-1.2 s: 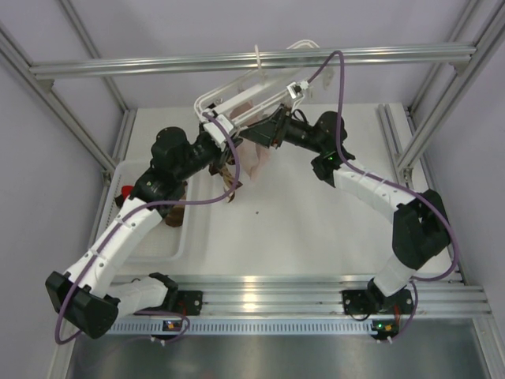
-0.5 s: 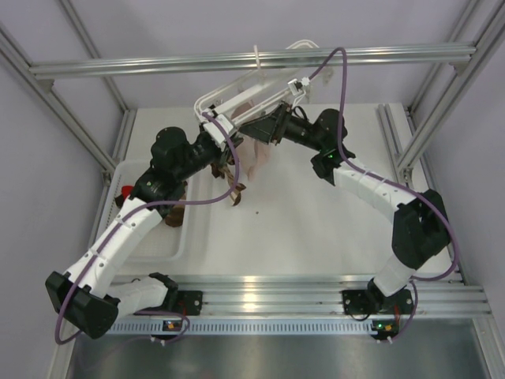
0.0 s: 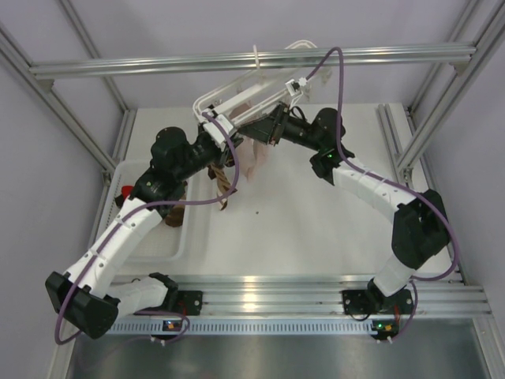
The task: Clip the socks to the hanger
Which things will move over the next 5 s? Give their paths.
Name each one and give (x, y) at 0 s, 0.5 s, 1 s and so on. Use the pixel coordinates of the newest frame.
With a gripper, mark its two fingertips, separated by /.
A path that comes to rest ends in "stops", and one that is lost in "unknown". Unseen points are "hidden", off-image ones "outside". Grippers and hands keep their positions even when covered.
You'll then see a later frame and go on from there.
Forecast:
brown striped sock: (174, 202) (174, 202) (174, 202) (174, 202) (174, 202) (174, 202) (174, 202) (174, 202) (167, 199) (160, 191) (167, 194)
robot's left gripper: (239, 135)/(242, 138) (221, 134)/(234, 147) (155, 158)/(173, 161) (147, 188)/(162, 191) (158, 199)/(162, 212) (169, 222)/(170, 236) (170, 216)/(170, 232) (174, 219)/(174, 220) (174, 206)/(174, 206) (145, 150)/(145, 150) (162, 172)/(162, 172)

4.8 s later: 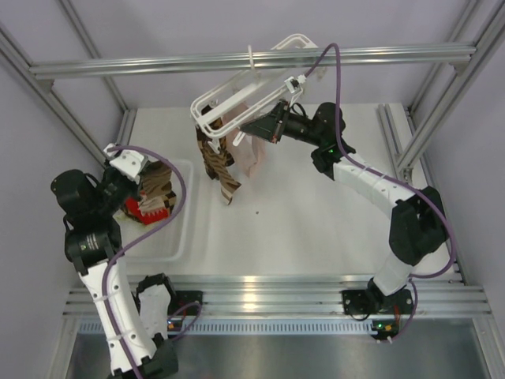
brown striped sock: (217, 156) (218, 158) (218, 160) (220, 161) (224, 161) (228, 160) (228, 160) (226, 161) (224, 161) (219, 160) (218, 160)
brown striped sock: (157, 186) (179, 204) (188, 197) (205, 185) (217, 176) (222, 173) (224, 173) (226, 172) (225, 166) (224, 168) (224, 171)
pale pink sock: (245, 141) (246, 142) (247, 144) (248, 145) (251, 146) (253, 146) (254, 145) (255, 145) (252, 144) (245, 142) (243, 143)
robot's left gripper: (150, 161)/(150, 161) (175, 180)/(175, 180) (194, 159)/(194, 159) (222, 157)/(222, 157) (227, 147)/(227, 147) (231, 146)/(231, 146) (232, 145)/(232, 145) (234, 136)/(234, 136) (233, 130)/(233, 130) (232, 128)/(232, 128) (222, 138)/(222, 138)
robot's right gripper: (241, 127)/(242, 127) (241, 127)/(242, 127) (241, 128)/(241, 127) (241, 129)/(241, 129) (240, 130)/(240, 130) (240, 132)/(240, 132) (240, 134)/(240, 133) (240, 134)/(240, 134) (240, 135)/(240, 133) (240, 145)/(239, 134) (246, 159)/(246, 148)

